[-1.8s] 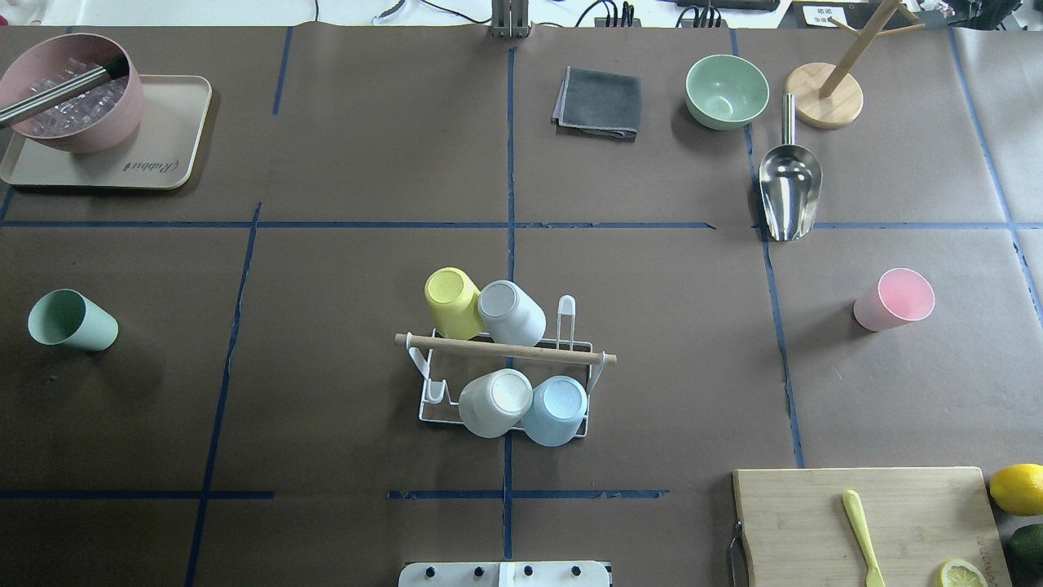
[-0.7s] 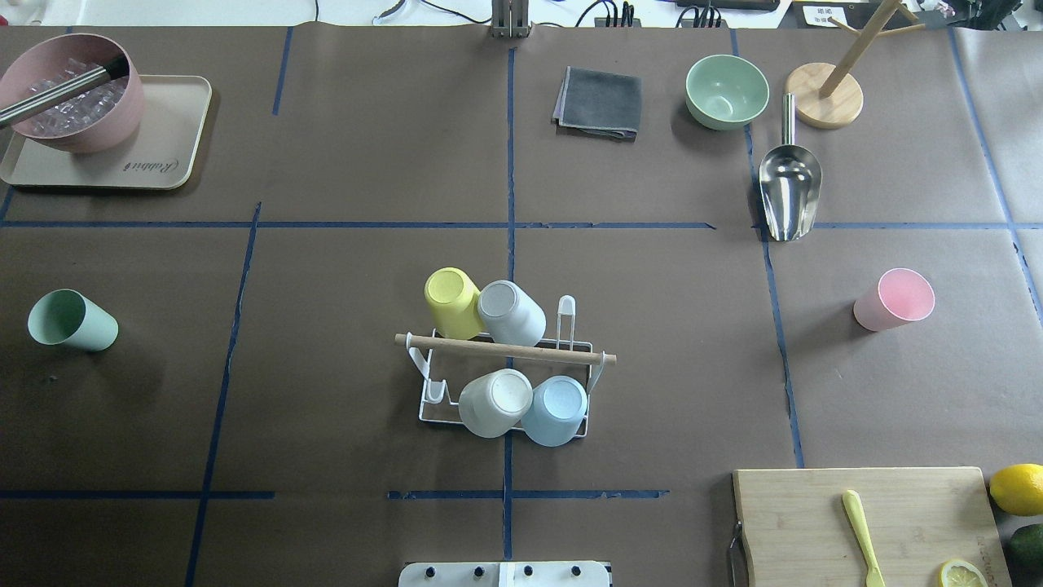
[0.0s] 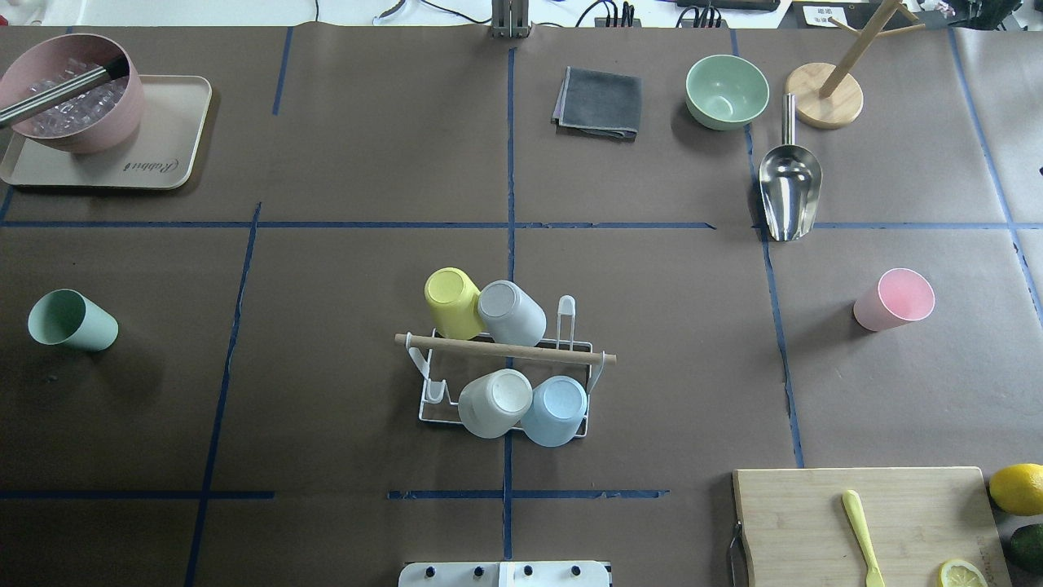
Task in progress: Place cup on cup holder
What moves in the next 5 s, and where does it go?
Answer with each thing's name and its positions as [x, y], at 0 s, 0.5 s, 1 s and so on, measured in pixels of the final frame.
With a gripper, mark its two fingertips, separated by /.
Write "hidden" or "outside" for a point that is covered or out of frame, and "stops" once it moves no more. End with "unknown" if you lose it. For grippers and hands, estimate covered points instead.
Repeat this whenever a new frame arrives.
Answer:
robot's left gripper: outside outside [1, 226]/[65, 242] [45, 248]/[105, 264] [39, 263]/[95, 279] [40, 270]/[95, 282] [52, 262]/[107, 274] [62, 276]/[118, 286] [60, 297]/[118, 302] [52, 310]/[112, 314] [51, 333]/[112, 339]
robot's right gripper: outside [967, 171]/[1030, 177] [910, 201]/[971, 212] [872, 238]/[931, 246] [852, 268]/[912, 275] [853, 284]/[914, 290] [853, 297]/[913, 302] [852, 308]/[912, 313] [849, 316]/[908, 322] [857, 324]/[902, 330] [862, 320]/[907, 326]

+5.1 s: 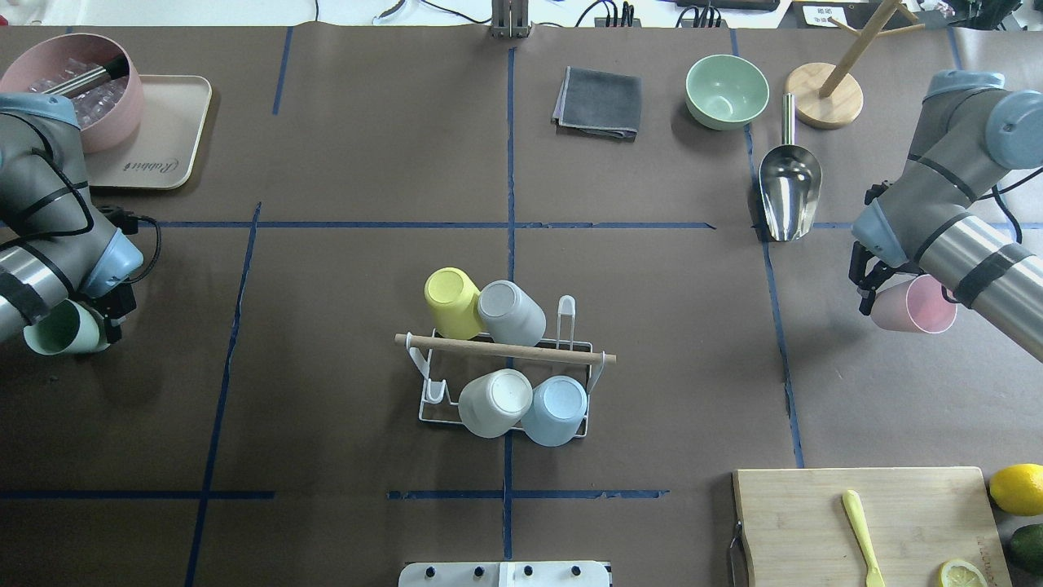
green cup: [67, 326] [64, 328] [62, 331] [61, 324] [65, 284] [91, 222] [169, 178] [231, 164] [283, 208] [334, 255] [380, 315]
pink cup: [914, 305] [929, 270] [933, 242] [927, 213] [904, 185] [852, 169] [817, 133] [779, 97] [706, 134] [630, 176] [582, 215]
robot's left gripper: [50, 335]/[111, 341] [47, 339]/[108, 345] [52, 346]/[99, 350] [55, 340]/[98, 344] [63, 295]/[103, 302] [98, 221]/[131, 236] [179, 173]/[205, 195] [242, 153]/[260, 184] [301, 159]/[313, 200] [362, 216]/[379, 269] [403, 288]/[426, 343]
robot's right gripper: [863, 317]/[909, 323] [874, 283]/[920, 288] [877, 252]/[924, 252] [867, 218]/[911, 213] [845, 192]/[887, 181] [797, 180]/[828, 164] [762, 144]/[786, 121] [721, 96]/[743, 71] [665, 57]/[688, 29] [575, 111]/[597, 86] [543, 198]/[560, 172]

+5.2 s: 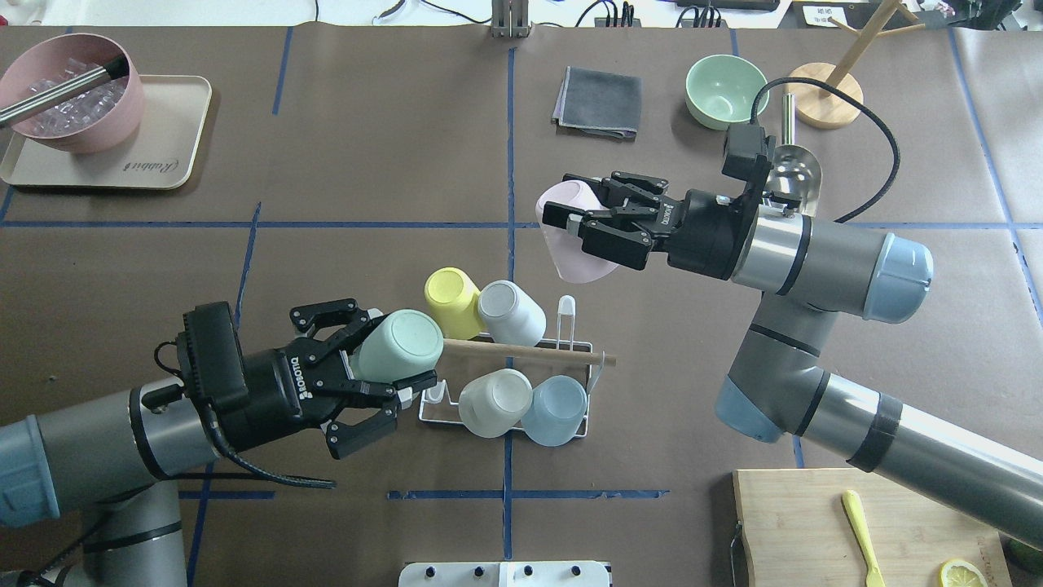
green cup: [396, 349] [408, 381] [430, 385] [437, 382] [437, 377] [435, 372] [432, 366] [432, 366] [433, 378] [435, 393] [435, 404]
pink cup: [579, 232] [563, 237] [548, 261] [552, 277] [563, 289] [569, 298] [569, 318] [572, 324] stops
robot's left gripper: [415, 319]/[437, 372] [424, 350]/[447, 404] [448, 352]/[472, 403] [453, 349]/[477, 400] [451, 346]/[476, 395] [448, 343]/[472, 392] [444, 334]/[469, 382] [443, 336]/[467, 382] [441, 334]/[466, 382] [429, 325]/[463, 391] [414, 284]/[451, 350]
robot's right gripper: [543, 208]/[560, 182] [529, 218]/[549, 192] [512, 250]/[531, 221] [502, 280]/[520, 248] [525, 299]/[541, 265] [539, 298]/[554, 264] [538, 308]/[556, 264] [542, 306]/[561, 259] [548, 275]/[569, 229] [583, 154]/[613, 115] [629, 85]/[674, 61]

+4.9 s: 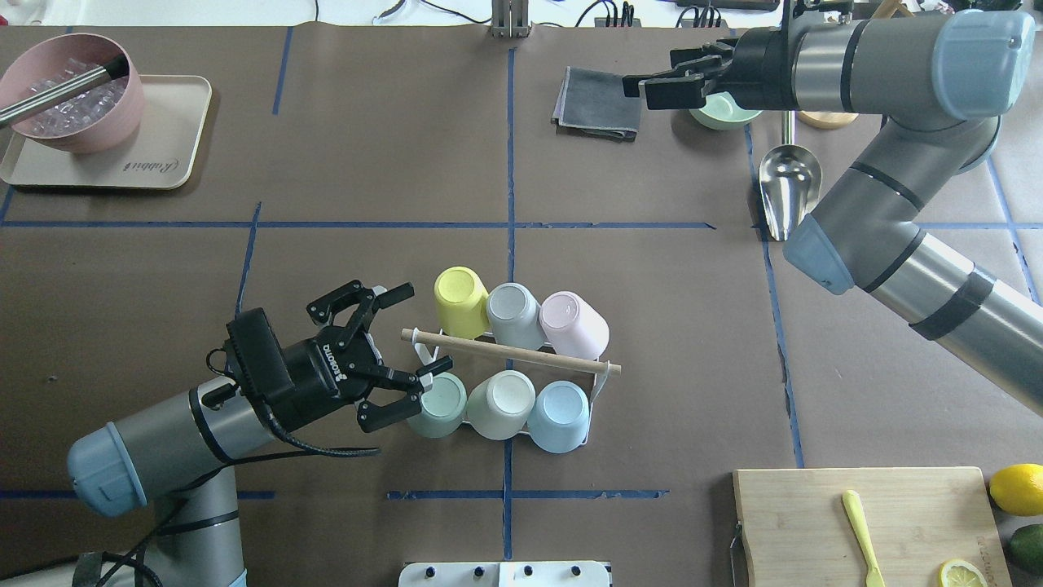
robot's left gripper: [417, 293]/[453, 359] [404, 214]/[448, 274] [390, 140]/[442, 194] [366, 121]/[421, 166] [321, 126]/[370, 168] [267, 159]/[312, 194] [228, 177]/[278, 206] [150, 176]/[209, 198] [28, 174]/[88, 199] outside outside
robot's right gripper: [624, 88]/[667, 63] [669, 86]/[723, 72] [720, 108]/[777, 101] [782, 139]/[842, 125] [846, 147]/[909, 138] [949, 163]/[1014, 155] [1022, 212]/outside outside outside outside outside

